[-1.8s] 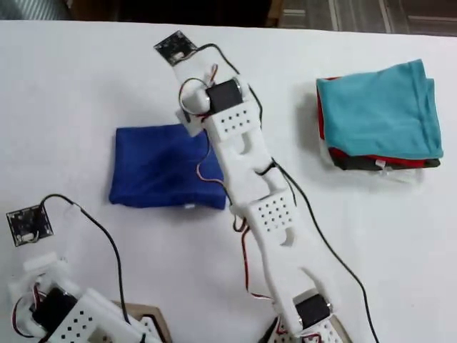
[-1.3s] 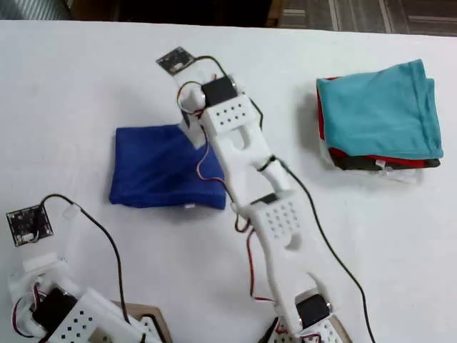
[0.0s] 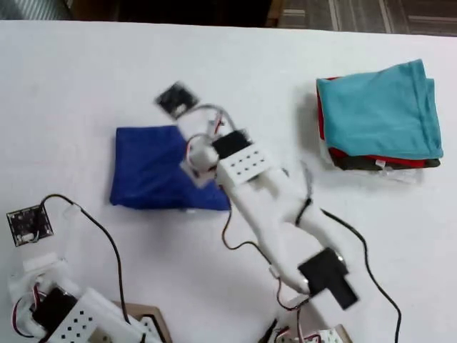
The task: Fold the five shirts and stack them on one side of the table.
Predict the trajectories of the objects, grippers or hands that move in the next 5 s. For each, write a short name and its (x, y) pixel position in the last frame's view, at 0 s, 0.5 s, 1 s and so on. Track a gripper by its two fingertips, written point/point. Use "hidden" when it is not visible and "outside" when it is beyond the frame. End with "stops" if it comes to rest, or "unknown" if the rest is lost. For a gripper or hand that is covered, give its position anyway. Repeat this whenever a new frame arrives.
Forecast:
folded dark blue shirt: (170, 167) (170, 167) (170, 167) (170, 167) (170, 167) (191, 154) (248, 130) (328, 99) (350, 102) (371, 105) (380, 106)
right gripper: (202, 161)/(215, 152) (199, 148)/(218, 145) (192, 145)/(211, 143) (198, 144)/(205, 142) (199, 144)/(204, 142) (219, 124)/(225, 122) (274, 103)/(280, 99) (352, 80)/(358, 76) (373, 83)/(379, 79) (394, 86)/(400, 82) (402, 91)/(412, 84)

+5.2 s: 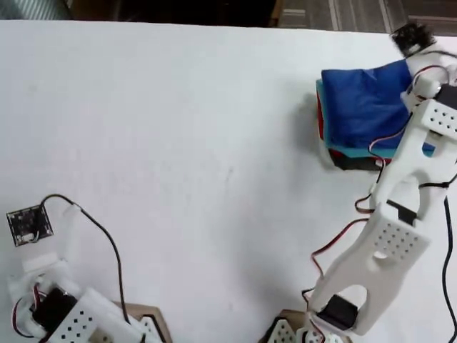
left gripper: (54, 263)/(63, 260) (54, 263)/(63, 260) (54, 263)/(63, 260) (54, 263)/(63, 260) (54, 263)/(63, 260) (57, 262)/(66, 259) (72, 242)/(82, 241) (88, 209)/(101, 213) (119, 228)/(129, 229) (132, 237)/(140, 239) (136, 241)/(144, 242)
right gripper: (401, 94)/(415, 84) (402, 81)/(419, 77) (393, 102)/(411, 98) (392, 87)/(411, 84) (368, 106)/(384, 100) (362, 123)/(379, 117) (349, 159)/(367, 156) (319, 213)/(333, 211) (306, 233)/(319, 233) (300, 237)/(313, 237) (298, 237)/(311, 237)

